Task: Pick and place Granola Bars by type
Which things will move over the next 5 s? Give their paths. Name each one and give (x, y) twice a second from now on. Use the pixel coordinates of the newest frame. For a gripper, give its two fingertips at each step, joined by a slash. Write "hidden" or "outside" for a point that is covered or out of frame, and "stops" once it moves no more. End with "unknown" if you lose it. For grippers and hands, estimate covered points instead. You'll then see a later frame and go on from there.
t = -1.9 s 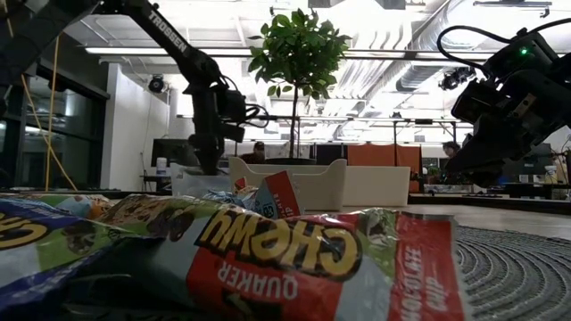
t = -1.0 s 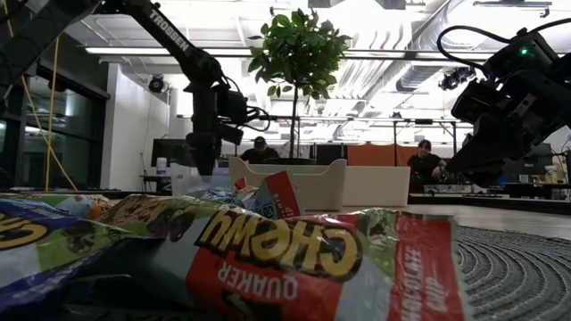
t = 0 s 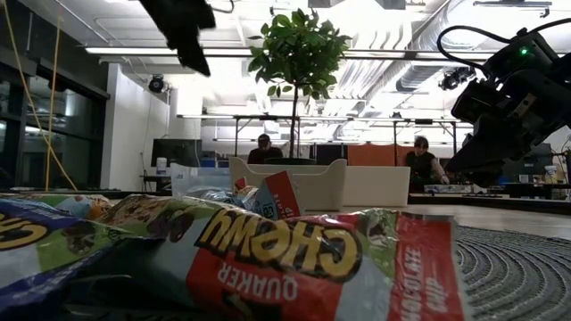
robot's left gripper: (208, 76)/(206, 69) outside outside outside outside outside (1, 34)/outside (52, 151)/outside (53, 169)/outside (43, 201)/outside (16, 236)/outside

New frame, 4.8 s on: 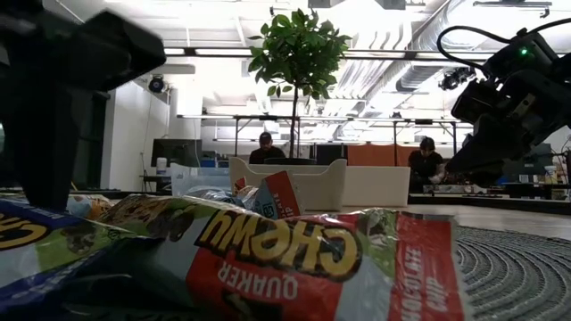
dark blue Chewy granola bar: (46, 250) (42, 251) (37, 251) (32, 200) hidden hidden hidden hidden hidden hidden hidden
red chocolate chip Chewy bar: (275, 262) (267, 262) (254, 261) (247, 261) stops
robot's left gripper: (45, 204)/outside (7, 242)/outside outside outside outside outside outside outside outside outside outside

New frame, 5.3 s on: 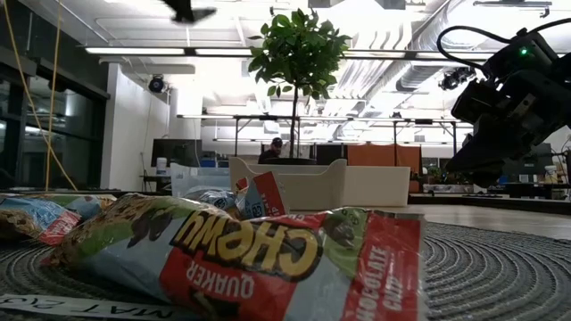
dark blue Chewy granola bar: (189, 14) (185, 106) (196, 148) (201, 172) (202, 182) hidden hidden hidden hidden hidden hidden
robot's left gripper: (186, 17)/(189, 17) (177, 104)/(179, 104) (189, 157)/(189, 158) (208, 174)/(207, 176) (202, 175)/(200, 178) (204, 152)/(202, 157) (202, 112)/(203, 117) (193, 84)/(197, 80) (150, 38)/(160, 22) (69, 12)/outside (52, 17)/outside

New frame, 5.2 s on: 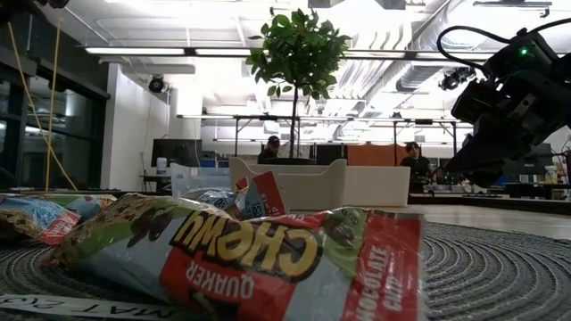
light blue and orange granola bar: (79, 208) (79, 208) (79, 208) (79, 208) (79, 208) (79, 208) (79, 208) (76, 206) (76, 204) (73, 205) (42, 188)
red chocolate chip Chewy bar: (246, 260) (246, 260) (246, 260) (246, 260) (246, 260) (246, 260) (246, 260) (246, 260) (251, 260) (252, 260) (223, 259)
robot's left gripper: (43, 18)/outside (73, 22)/(87, 1) (100, 26)/(111, 4) (121, 57)/(132, 35) (87, 94)/(108, 80) (25, 137)/(58, 131) outside/(32, 178) outside/(30, 201) outside/(26, 225) outside/(14, 226) outside

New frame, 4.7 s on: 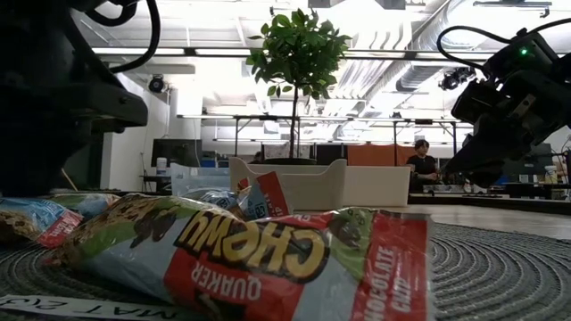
light blue and orange granola bar: (71, 206) (22, 176) (55, 100) hidden hidden hidden hidden hidden (257, 44) (269, 106) (281, 139)
red chocolate chip Chewy bar: (252, 260) (203, 259) stops
robot's left gripper: outside/(8, 226) outside/(1, 181) (79, 119)/(86, 114) outside outside outside outside outside (271, 31)/(269, 27) (283, 97)/(282, 99) (289, 136)/(288, 139)

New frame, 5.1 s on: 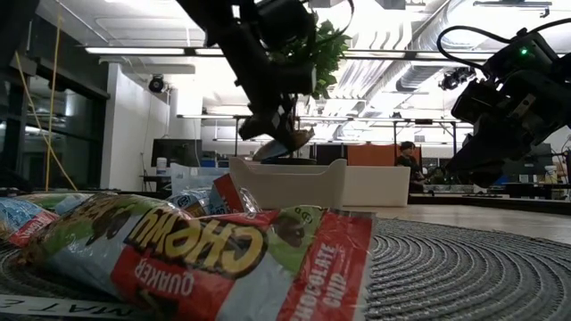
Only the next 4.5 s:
light blue and orange granola bar: (284, 145) (291, 156) (284, 168) hidden hidden hidden hidden hidden hidden hidden
robot's left gripper: (292, 140)/(291, 144) (305, 150)/(305, 153) (290, 166)/(289, 168) (294, 167)/(292, 170) (298, 145)/(297, 148) (294, 79)/(292, 66) outside outside outside outside

